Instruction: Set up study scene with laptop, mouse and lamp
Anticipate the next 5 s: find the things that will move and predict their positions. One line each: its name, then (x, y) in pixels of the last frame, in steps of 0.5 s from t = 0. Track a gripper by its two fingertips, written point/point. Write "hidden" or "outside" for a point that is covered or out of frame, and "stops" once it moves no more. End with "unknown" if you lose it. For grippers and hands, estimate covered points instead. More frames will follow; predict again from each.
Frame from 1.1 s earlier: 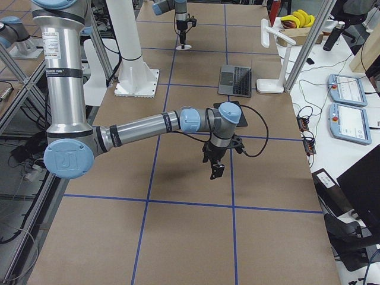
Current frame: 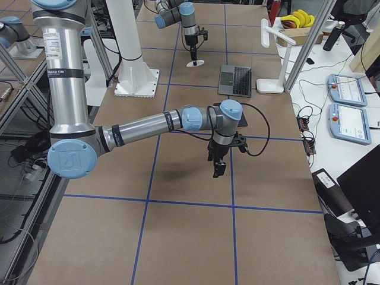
white computer mouse: (195, 64) (204, 74) (213, 85) (218, 89) (221, 92) (224, 96) (226, 102) (227, 107) stops
robot's left gripper: (196, 62)/(195, 66) (203, 71)/(204, 75) (212, 82)/(214, 87) (219, 89)/(222, 94) (221, 93)/(224, 98) (224, 92)/(227, 96) (225, 91)/(228, 96) (226, 89)/(229, 94) (220, 82)/(222, 89) (211, 70)/(213, 78) (211, 52)/(212, 61)
robot's right gripper: (209, 162)/(215, 178) (214, 165)/(219, 180) (215, 173)/(222, 188) (216, 173)/(222, 188) (215, 173)/(222, 189) (215, 173)/(221, 189) (215, 173)/(221, 189) (215, 173)/(221, 189) (215, 173)/(221, 189) (215, 174)/(221, 189) (212, 177)/(218, 194)

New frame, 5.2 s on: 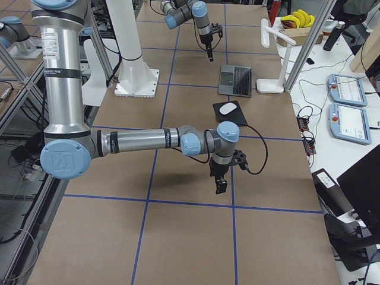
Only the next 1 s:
robot's left gripper: (212, 47)/(213, 55) (218, 32)/(218, 41) (222, 18)/(222, 26)
robot's right gripper: (212, 179)/(217, 196) (211, 184)/(217, 201) (207, 194)/(214, 213)

